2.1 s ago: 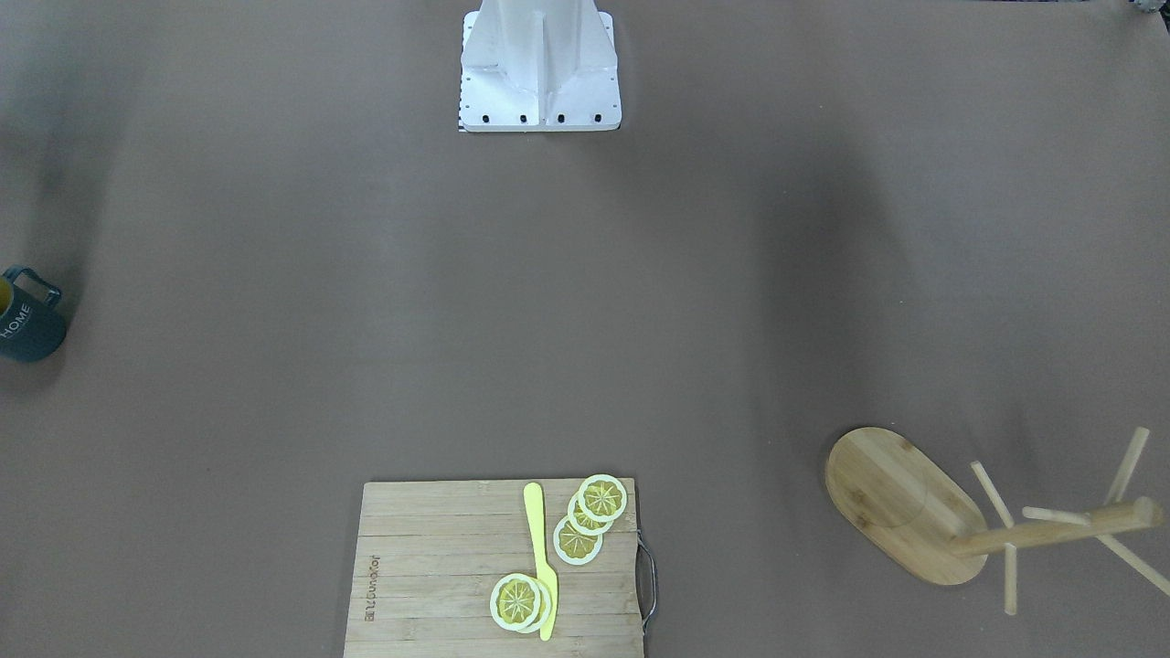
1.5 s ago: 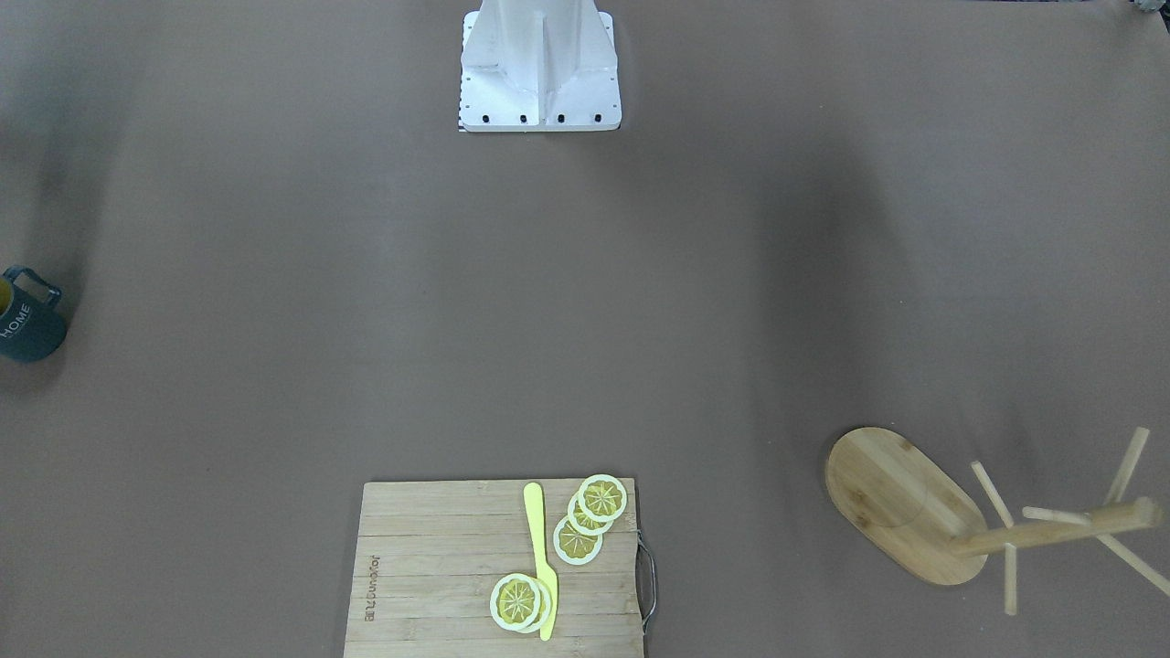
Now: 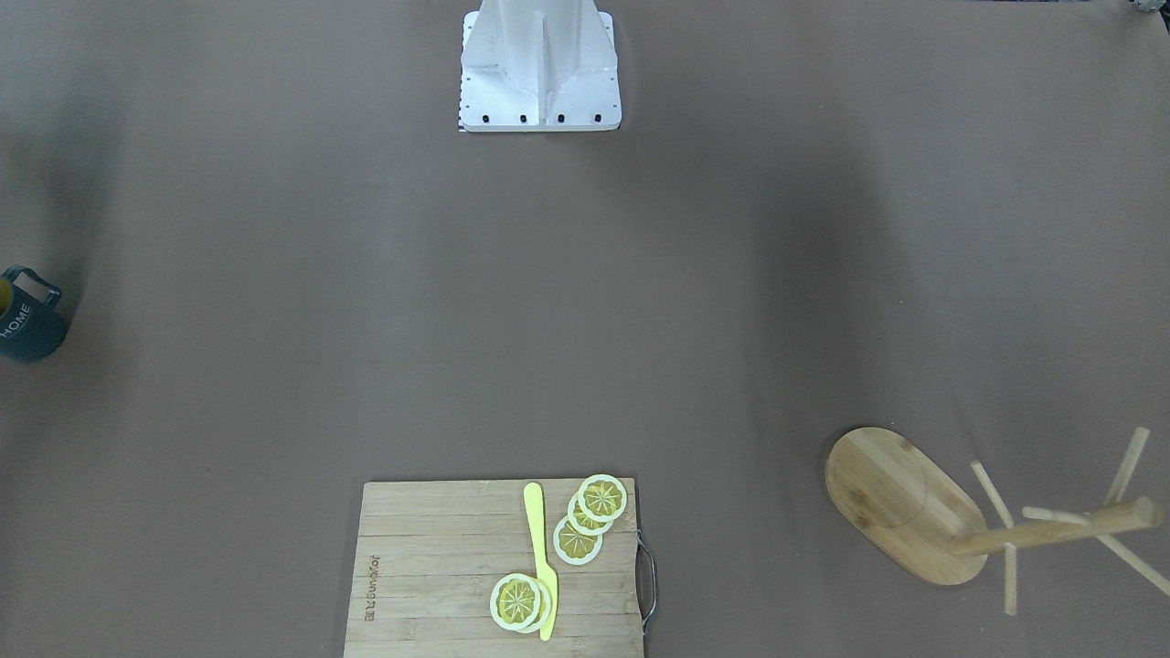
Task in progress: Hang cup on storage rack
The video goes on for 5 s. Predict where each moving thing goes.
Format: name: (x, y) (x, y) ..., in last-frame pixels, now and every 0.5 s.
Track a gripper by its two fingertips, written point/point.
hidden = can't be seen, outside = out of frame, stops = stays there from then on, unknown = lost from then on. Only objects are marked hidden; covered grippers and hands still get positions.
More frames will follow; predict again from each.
blue mug: (20, 316) (20, 316) (20, 316) (20, 316) (20, 316) (21, 316) (24, 317) (27, 318) (58, 313) (116, 311) (204, 315)
robot's right gripper: outside outside outside outside outside outside outside outside outside (68, 284)/(65, 284) (195, 289)/(193, 289)

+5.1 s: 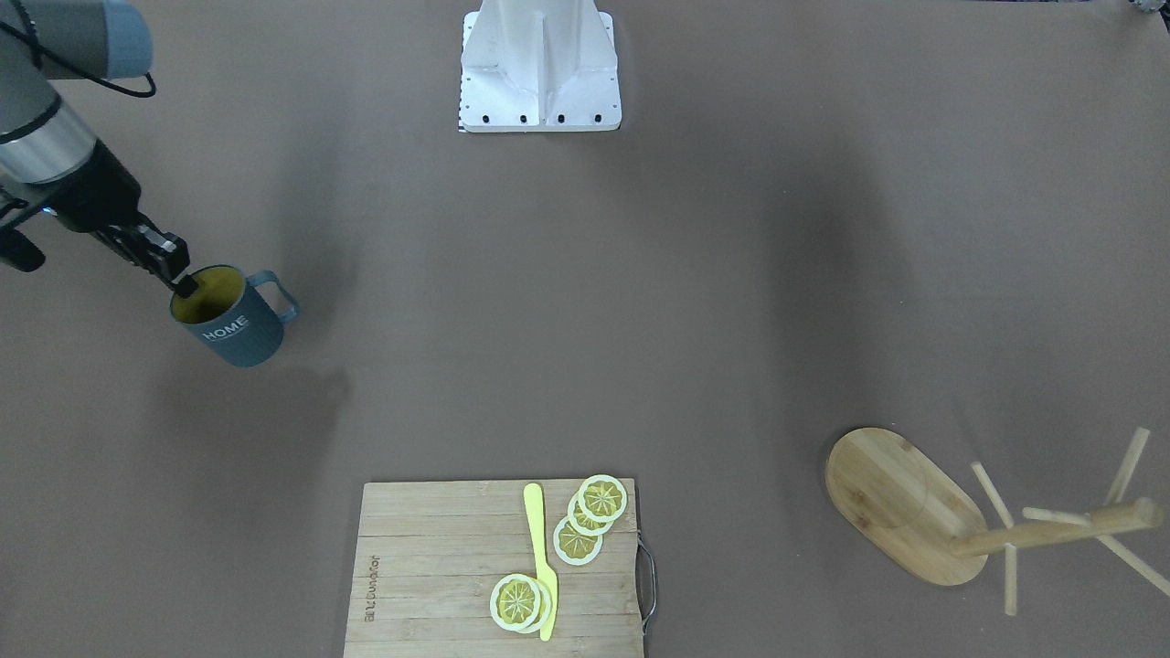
blue mug: (230, 316) (352, 312) (465, 313) (542, 322) (548, 321) stops
robot's left gripper: outside outside outside outside outside outside outside (1102, 300)/(1032, 255) (1000, 303)/(937, 256) (864, 322)/(804, 279) (752, 355)/(696, 315)
robot's right gripper: (239, 293)/(236, 292) (373, 272)/(371, 270) (482, 286)/(481, 284) (531, 282)/(530, 280) (554, 285)/(550, 277) (507, 311)/(479, 277) (346, 325)/(286, 287) (142, 330)/(56, 310) outside outside outside

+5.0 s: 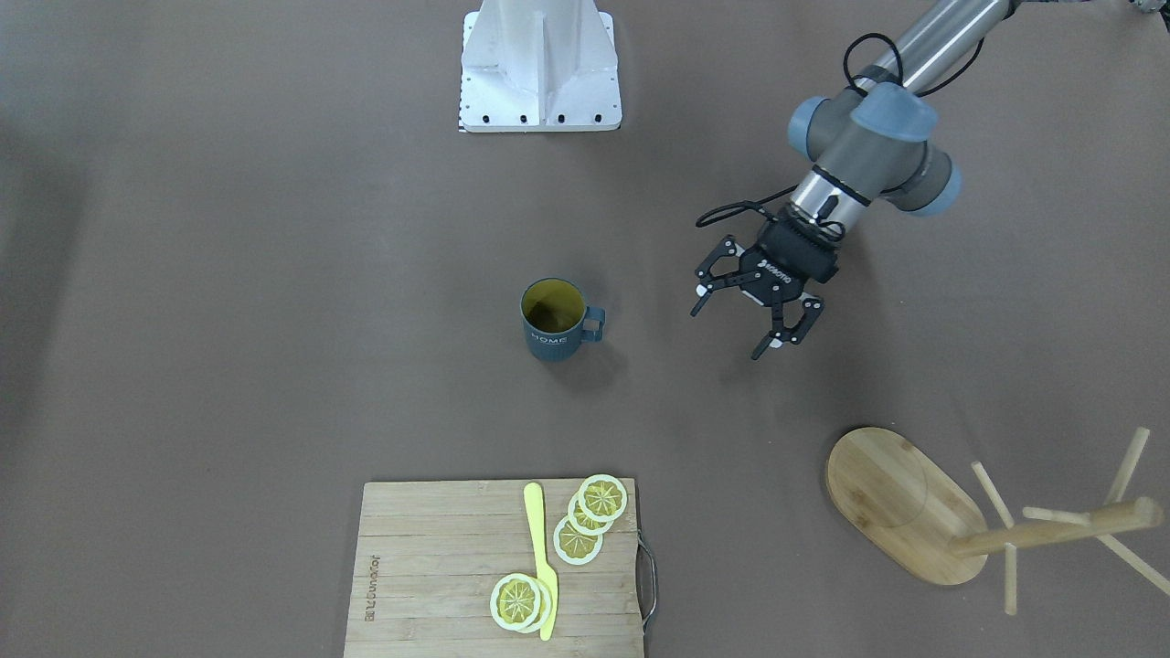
robot's left gripper: (750, 356)/(695, 316) (691, 351)/(639, 312) (655, 336)/(609, 297) (627, 336)/(587, 301) (618, 337)/(585, 310) (608, 336)/(582, 313) (607, 337)/(586, 319) (608, 338)/(588, 321) (603, 339)/(583, 322) (598, 338)/(584, 327) (591, 334)/(590, 332)

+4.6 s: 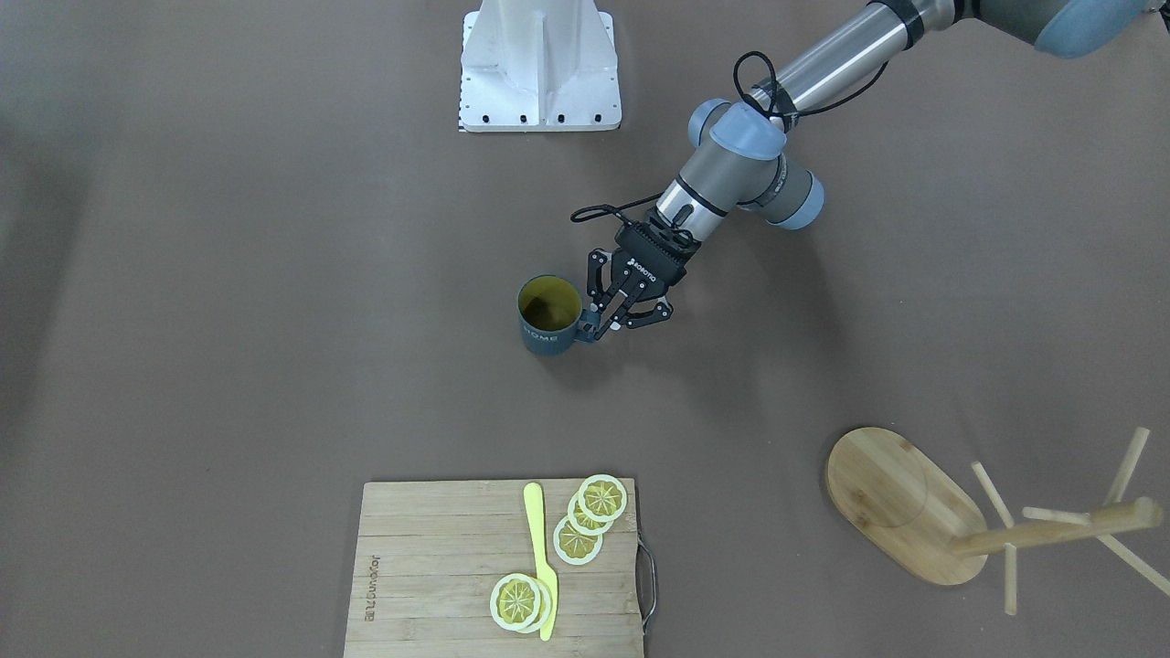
blue mug: (552, 314) (557, 306) (560, 306) (561, 310) (584, 327) (608, 345) (629, 357) (649, 365) (723, 395) (805, 431) (897, 480)
robot's left gripper: (597, 338)/(585, 328) (592, 334)/(590, 333) (593, 337)/(591, 335) (595, 341)/(593, 340) (605, 350)/(603, 349) (627, 357)/(625, 356) (654, 363)/(652, 362) (653, 352)/(652, 352) (686, 357)/(686, 358) (747, 396)/(749, 397) (841, 451)/(844, 453)

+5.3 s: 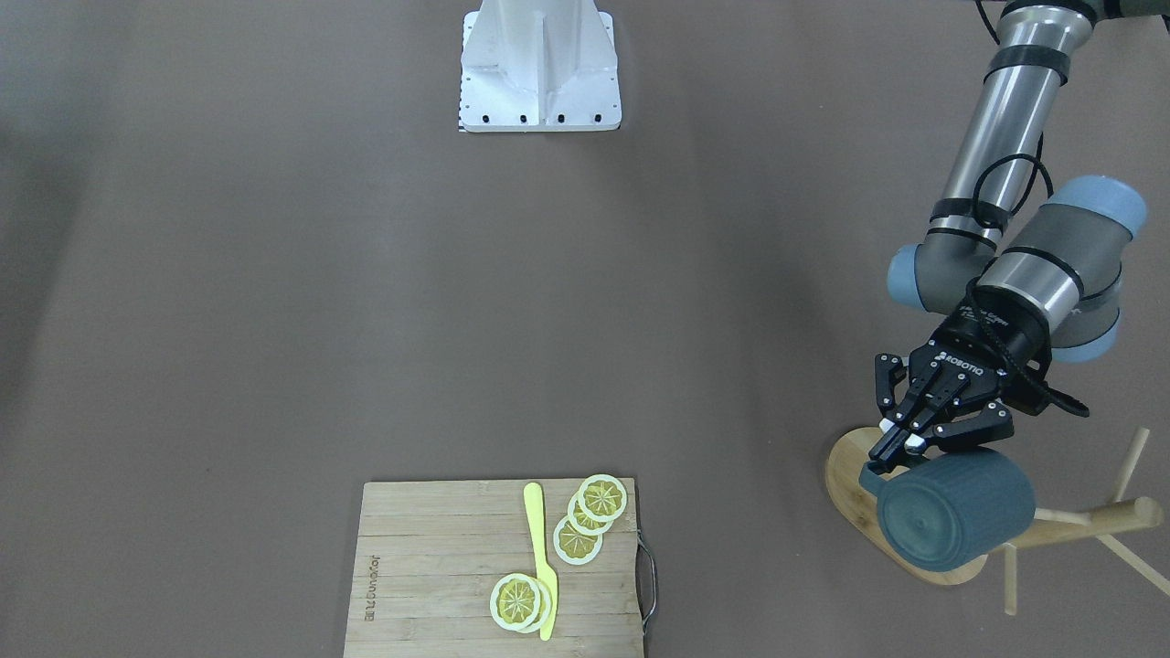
blue mug: (951, 508) (972, 508) (994, 508) (1014, 509) (1028, 512) (1029, 512) (1024, 519) stops
robot's left gripper: (874, 464)/(877, 466) (898, 465)/(901, 467) (921, 468)/(925, 470) (938, 472)/(941, 474) (950, 476)/(953, 477) (947, 474)/(957, 479) (916, 443)/(996, 483) (912, 406)/(996, 442) (888, 335)/(968, 356) (882, 302)/(938, 290) (895, 303)/(905, 264)

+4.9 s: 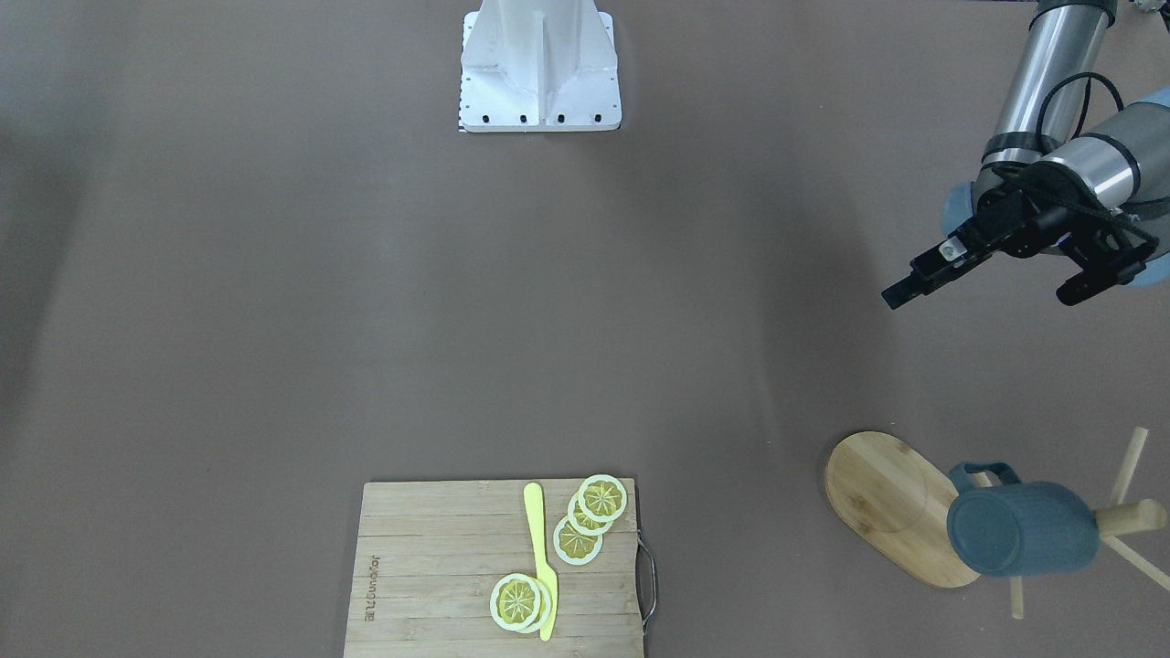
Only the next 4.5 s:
robot's left gripper: (890, 302)/(910, 269) (922, 317)/(906, 266) (974, 356)/(927, 306) (1072, 392)/(997, 345) outside/(1096, 366) outside/(1155, 367) outside outside outside outside

